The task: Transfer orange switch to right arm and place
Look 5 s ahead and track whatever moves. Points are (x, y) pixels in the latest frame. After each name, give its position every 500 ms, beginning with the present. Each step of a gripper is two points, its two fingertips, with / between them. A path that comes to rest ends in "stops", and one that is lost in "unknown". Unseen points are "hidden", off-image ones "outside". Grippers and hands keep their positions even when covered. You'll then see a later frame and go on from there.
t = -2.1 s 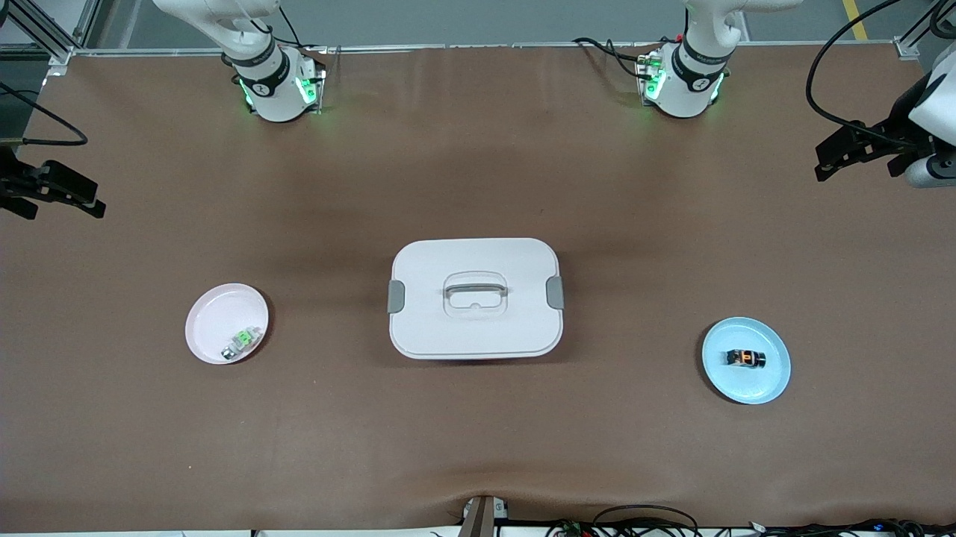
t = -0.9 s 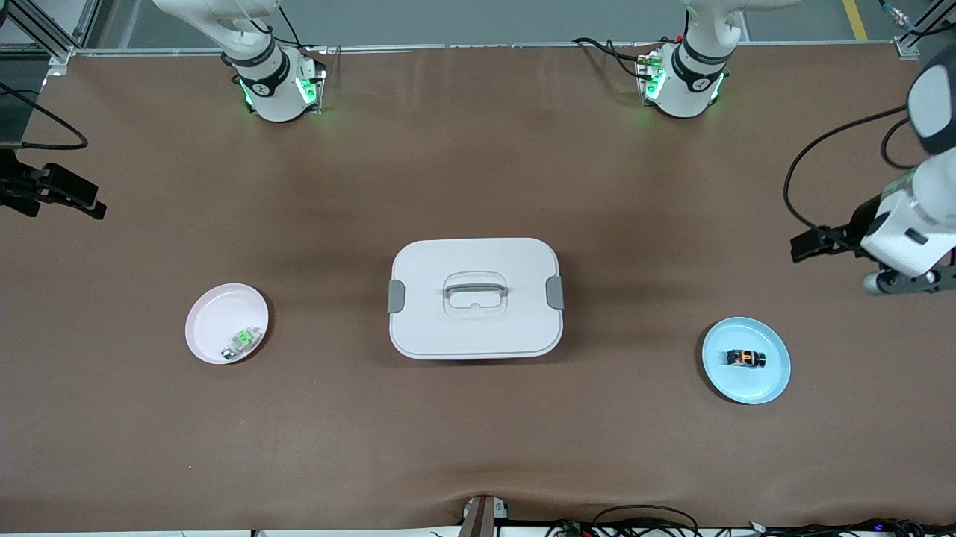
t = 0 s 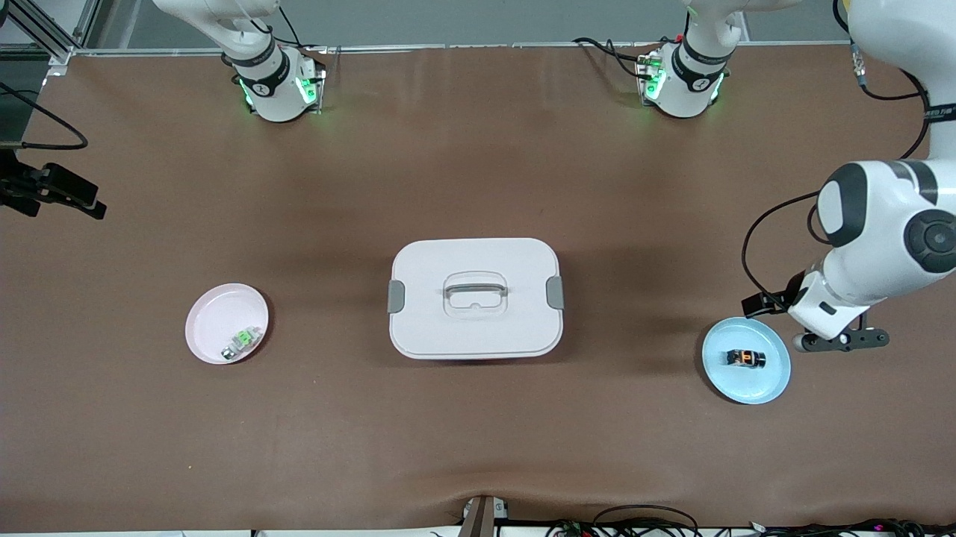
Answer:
orange and black switch: (745, 358) (745, 358) (745, 358) (745, 358) (745, 358) (745, 358) (745, 358) (745, 358) (738, 346) (731, 334) (680, 318)
robot's left gripper: (749, 315)/(796, 311) (735, 331)/(779, 327) (744, 344)/(787, 344) (735, 353)/(777, 353) (732, 358)/(773, 358) (728, 357)/(769, 358) (726, 358)/(766, 359) (730, 360)/(760, 361) (732, 364)/(764, 366) (723, 342)/(759, 345) (667, 324)/(702, 325)

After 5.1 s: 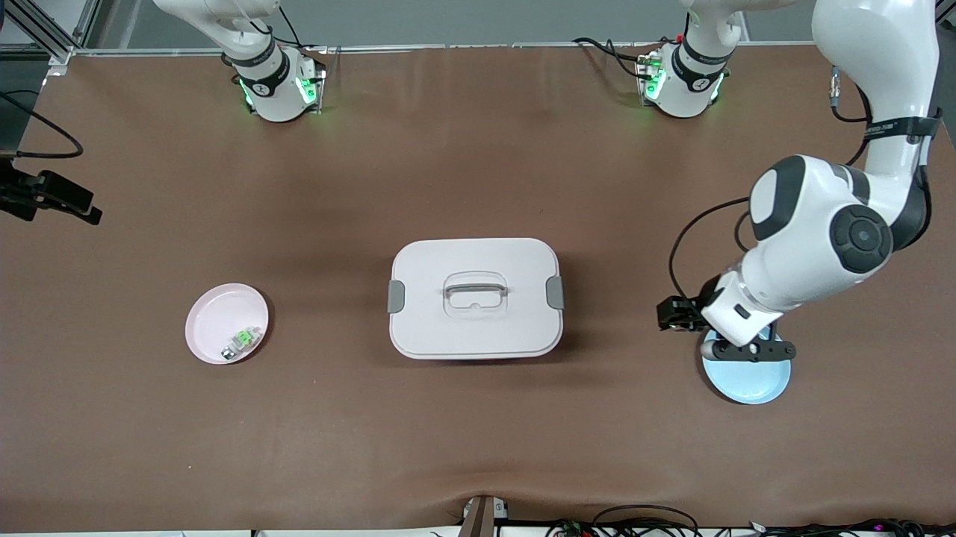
orange and black switch: (674, 316) (615, 289) (543, 256) (499, 243) (460, 228) (442, 221) (440, 223) (441, 225) (441, 228) stops
robot's left gripper: (660, 322)/(695, 322) (602, 296)/(636, 291) (534, 263)/(565, 249) (480, 247)/(506, 225) (453, 232)/(474, 204) (432, 227)/(452, 197) (433, 229)/(452, 199) (433, 233)/(452, 203) (434, 234)/(453, 204) stops
robot's right gripper: (36, 215)/(97, 219) (67, 260)/(122, 264) (99, 280)/(151, 283) (165, 265)/(203, 273) (219, 239)/(239, 249) (312, 209)/(333, 212) (349, 211)/(374, 206) (387, 214)/(417, 208) (408, 223)/(439, 218) (429, 226)/(461, 222) (439, 231)/(461, 228)

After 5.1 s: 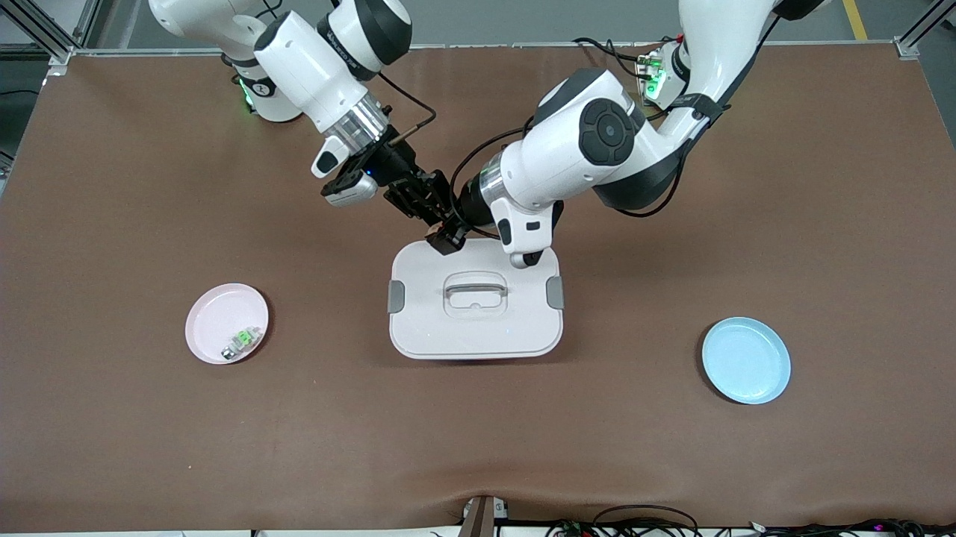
orange and black switch: (439, 236) (441, 238) (442, 237) (434, 239) (387, 252) (294, 270) (238, 279) (213, 282) (213, 300) (224, 311) (230, 314)
robot's left gripper: (432, 241)/(450, 211) (433, 243)/(451, 213) (432, 247)/(453, 207) (434, 248)/(455, 206) (454, 264)/(473, 219) (490, 290)/(510, 247) (563, 333)/(579, 289) (647, 344)/(673, 302) (710, 331)/(747, 295) (736, 329)/(778, 298) (783, 326)/(831, 300)
robot's right gripper: (441, 231)/(460, 228) (446, 232)/(460, 231) (451, 232)/(465, 230) (447, 233)/(463, 231) (384, 253)/(403, 244) (284, 276)/(300, 261) (207, 286)/(217, 268) (204, 293)/(212, 275) (205, 311)/(213, 295) (216, 323)/(223, 308) (224, 324)/(231, 309)

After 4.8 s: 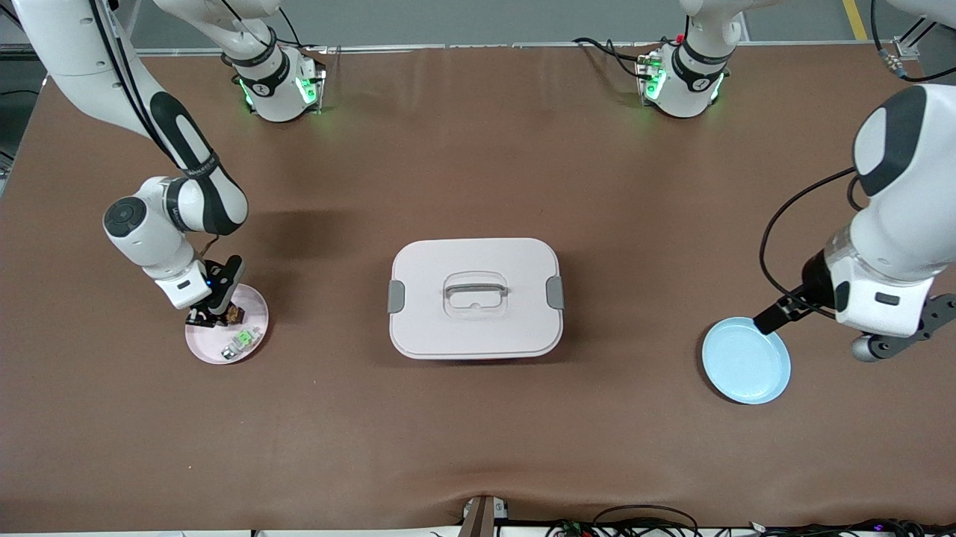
robot's left gripper: (761, 327)/(807, 300) (798, 315)/(849, 291) (808, 279)/(865, 261) (808, 247)/(870, 236) (806, 230)/(867, 220) (804, 221)/(865, 212) (798, 211)/(859, 205) (770, 206)/(832, 204) (776, 198)/(837, 196) (783, 198)/(845, 194) (794, 187)/(857, 182)
robot's right gripper: (221, 324)/(228, 309) (226, 326)/(235, 307) (217, 330)/(235, 295) (187, 320)/(216, 287) (150, 306)/(190, 281) (107, 288)/(157, 284) (66, 287)/(121, 284) (44, 276)/(102, 276) (34, 239)/(93, 241) (32, 232)/(91, 235) (27, 231)/(85, 235)

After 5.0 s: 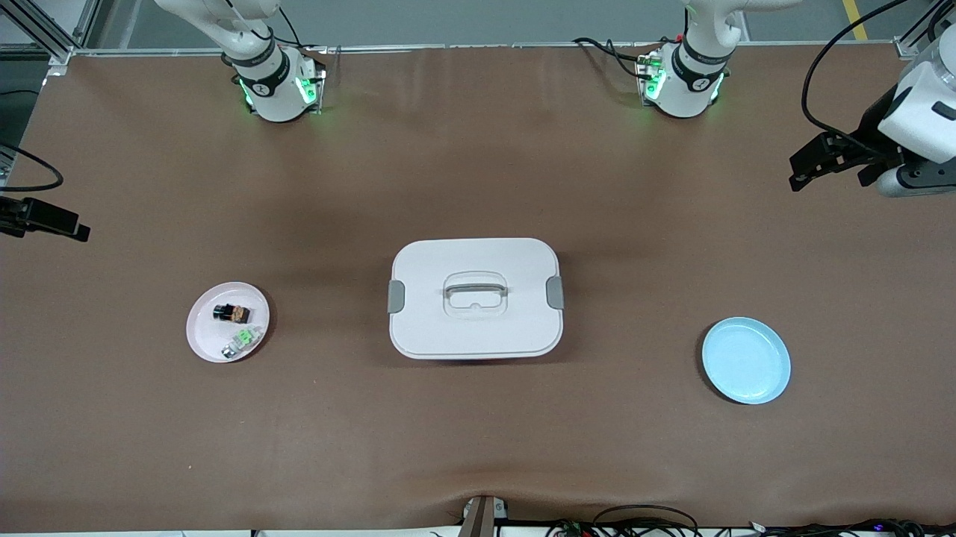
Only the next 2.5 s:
robot's right gripper: (27, 231)/(85, 235) (27, 232)/(86, 235) (32, 231)/(91, 234) (38, 225)/(97, 228) (44, 217)/(102, 218) (48, 221)/(107, 221)

